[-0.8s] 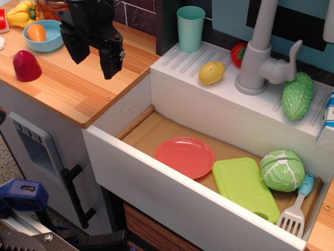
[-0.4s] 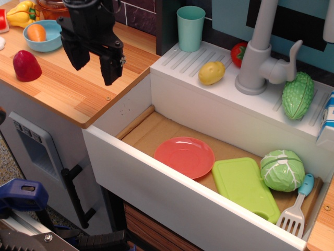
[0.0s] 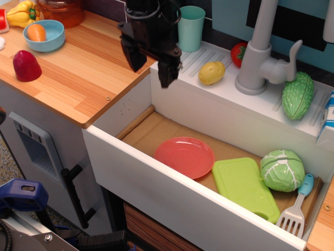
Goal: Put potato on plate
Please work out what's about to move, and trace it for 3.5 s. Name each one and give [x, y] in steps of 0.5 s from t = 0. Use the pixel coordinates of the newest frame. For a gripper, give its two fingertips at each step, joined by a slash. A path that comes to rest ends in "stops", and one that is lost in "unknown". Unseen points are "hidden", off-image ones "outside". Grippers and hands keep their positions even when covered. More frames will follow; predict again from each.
yellow toy potato: [211, 73] [211, 73] [209, 69] [207, 66] [196, 84] [183, 105] [179, 113] [187, 127]
black robot gripper: [136, 70]/[165, 86] [174, 56]/[200, 73] [191, 59]/[215, 74] [197, 65]/[218, 77] [187, 85]/[208, 95] [172, 109]/[196, 117] [168, 116]/[193, 123] [177, 130]/[201, 136]

